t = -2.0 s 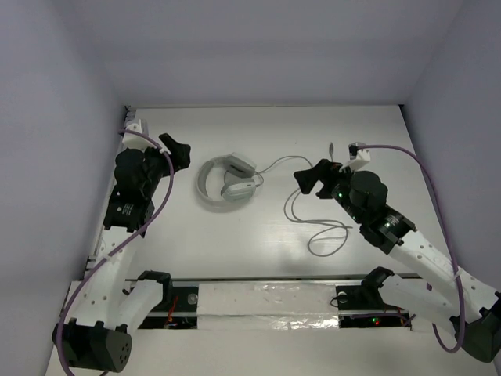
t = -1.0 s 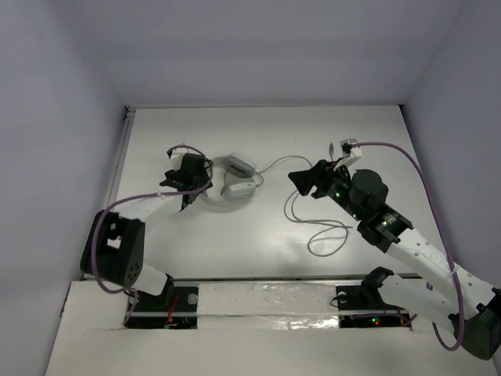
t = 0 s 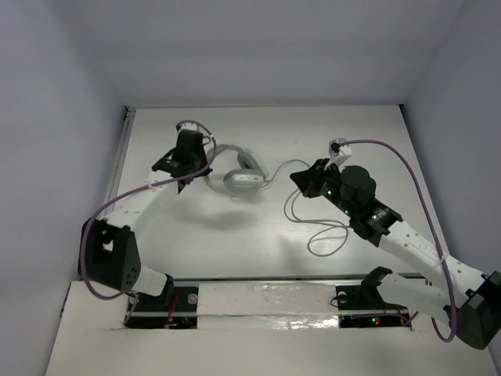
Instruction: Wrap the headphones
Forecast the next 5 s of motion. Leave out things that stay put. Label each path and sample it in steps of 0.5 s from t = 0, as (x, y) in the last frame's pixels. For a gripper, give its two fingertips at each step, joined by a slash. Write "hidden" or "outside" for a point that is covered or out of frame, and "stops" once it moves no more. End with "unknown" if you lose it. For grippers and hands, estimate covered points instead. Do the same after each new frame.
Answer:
white headphones: (234, 169) (222, 116) (226, 106) (229, 97) (223, 87) (219, 79) (197, 81) (203, 100) (232, 115) (224, 75) (216, 49)
grey headphone cable: (308, 204) (304, 201) (302, 200) (303, 197) (302, 196) (301, 195) (288, 190) (280, 195) (283, 207) (294, 196) (305, 190)
robot's left gripper: (202, 168)/(206, 167) (189, 120)/(194, 120) (190, 90)/(194, 89) (198, 91)/(202, 91) (200, 82)/(203, 82) (191, 70)/(193, 70) (180, 92)/(182, 90) (169, 114)/(171, 111) (213, 152)/(217, 150) (192, 104)/(195, 101) (172, 57)/(176, 55)
robot's right gripper: (290, 174)/(290, 174) (279, 175)/(298, 169) (268, 178)/(285, 167) (260, 175)/(278, 164) (266, 165)/(280, 160) (255, 171)/(261, 168) (239, 196)/(241, 195) (230, 237)/(231, 236) (234, 196)/(235, 195) (275, 189)/(276, 189) (257, 187)/(275, 182)

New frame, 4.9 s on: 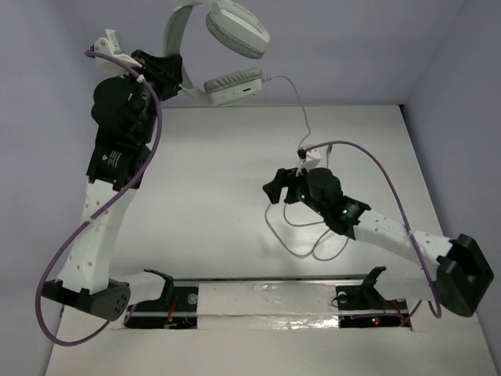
white headphones: (218, 51) (212, 45) (212, 36) (202, 31) (202, 31) (210, 63) (220, 114) (239, 156) (254, 172) (258, 181) (268, 180)
grey headphone cable: (305, 190) (305, 190) (301, 183) (299, 182) (298, 183) (292, 192) (284, 209) (292, 211) (296, 206) stops
robot's left gripper: (174, 57)/(178, 55) (165, 51)/(169, 48) (163, 39)/(168, 37) (148, 33)/(153, 31) (149, 35)/(154, 32) (149, 66)/(153, 63) (169, 118)/(173, 116) (209, 159)/(213, 158) (221, 165)/(225, 165) (220, 173)/(224, 173) (239, 157)/(243, 158)
robot's right gripper: (262, 188)/(281, 183) (264, 192)/(268, 190) (269, 207)/(278, 197) (274, 185)/(290, 184) (264, 179)/(274, 178) (236, 203)/(236, 203) (235, 247)/(235, 247) (244, 195)/(244, 195) (269, 160)/(269, 160) (298, 149)/(298, 149) (308, 146)/(308, 146)

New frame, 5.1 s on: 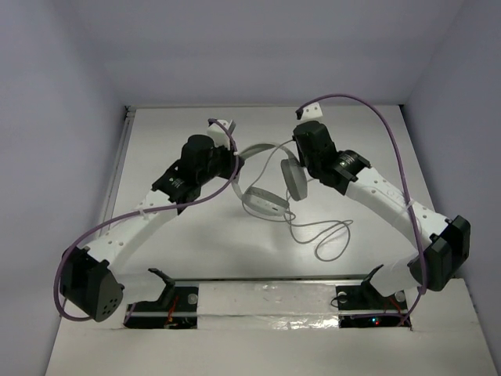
white headphones: (270, 179) (261, 168) (261, 153) (261, 136) (240, 88) (223, 89) (235, 128) (252, 162) (251, 189) (253, 176) (256, 155)
grey headphone cable: (299, 205) (294, 201) (291, 193) (289, 184) (279, 166) (272, 180) (278, 198) (279, 203) (276, 204) (276, 198) (272, 187)
robot's left gripper: (240, 160)/(244, 161) (234, 149)/(238, 150) (235, 140)/(238, 141) (229, 120)/(232, 120) (208, 93)/(211, 91) (188, 102)/(192, 99) (197, 133)/(201, 131) (216, 157)/(221, 157) (217, 173)/(222, 174) (223, 151)/(227, 152) (223, 138)/(227, 139)
robot's right gripper: (310, 148)/(310, 148) (308, 149)/(308, 149) (278, 159)/(282, 158) (260, 166)/(263, 164) (225, 218)/(228, 216) (216, 239)/(216, 239) (226, 242)/(226, 242) (236, 175)/(236, 175) (268, 153)/(268, 153) (290, 161)/(291, 161) (277, 171)/(281, 170)

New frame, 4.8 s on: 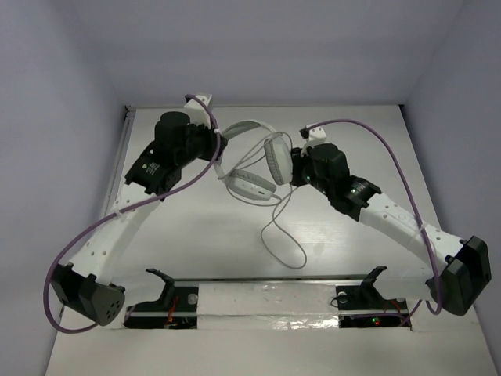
white headphones: (254, 160) (258, 148) (249, 113) (223, 77) (202, 91) (249, 143) (254, 179) (251, 176) (247, 174) (247, 157) (249, 133)
grey headphone cable: (273, 191) (271, 180) (268, 154) (258, 132) (236, 146) (259, 186) (263, 198) (263, 196) (262, 194) (261, 178) (262, 155)
robot's left gripper: (223, 140)/(227, 141) (229, 127)/(233, 128) (216, 101)/(219, 101) (193, 86)/(195, 84) (169, 108)/(172, 105) (210, 140)/(215, 139) (219, 161)/(223, 162) (214, 156)/(218, 158) (218, 151)/(222, 153) (225, 141)/(229, 143) (225, 119)/(228, 120)
robot's right gripper: (283, 167)/(286, 167) (270, 166)/(276, 164) (259, 188)/(262, 187) (235, 230)/(235, 229) (215, 257)/(215, 257) (237, 197)/(237, 197) (273, 163)/(273, 163) (297, 162)/(297, 162) (298, 155)/(300, 155) (282, 159)/(292, 157) (262, 162)/(269, 161)

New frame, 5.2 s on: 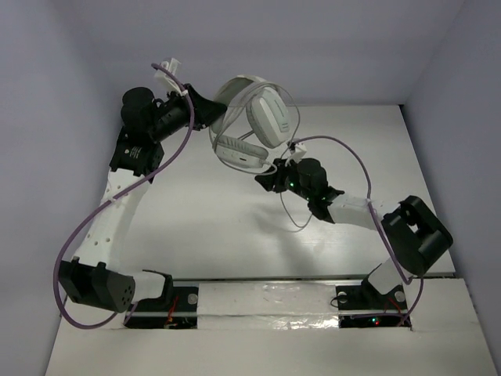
white headphones: (250, 122) (233, 91) (217, 76) (227, 111) (243, 152) (256, 181) (263, 191) (261, 190) (251, 174) (245, 160) (260, 177)
grey headphone cable: (262, 145) (247, 125) (230, 114) (236, 140) (246, 171) (255, 190) (261, 196) (258, 193) (250, 176) (245, 160) (261, 180)
robot's left gripper: (223, 105)/(226, 106) (208, 88)/(210, 86) (195, 85)/(197, 82) (185, 116)/(187, 113) (211, 158)/(215, 157) (222, 171)/(226, 172) (236, 180)/(240, 181) (235, 167)/(238, 169) (225, 154)/(229, 155) (213, 151)/(216, 150) (231, 171)/(235, 171)
robot's right gripper: (256, 176)/(262, 175) (256, 192)/(258, 192) (240, 221)/(240, 221) (209, 251)/(209, 251) (238, 212)/(238, 212) (275, 176)/(275, 176) (297, 163)/(297, 163) (297, 167)/(306, 164) (287, 172)/(300, 167) (291, 192)/(308, 186) (306, 187)/(311, 186)

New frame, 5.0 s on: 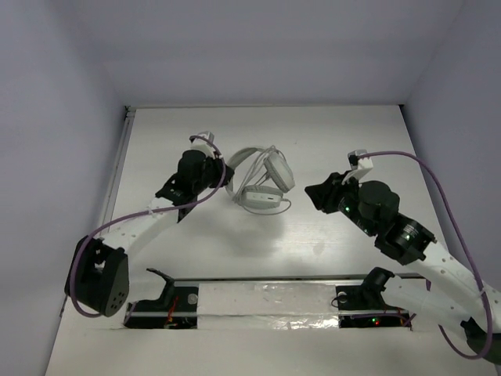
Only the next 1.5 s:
grey headphone cable: (260, 179) (271, 183) (269, 177) (267, 173)
robot's left gripper: (229, 171)/(233, 171) (237, 180)/(240, 179) (230, 169)/(237, 167) (213, 155)/(240, 147)
robot's right gripper: (307, 186)/(312, 185) (302, 184)/(309, 183) (295, 185)/(309, 183) (298, 177)/(321, 174)

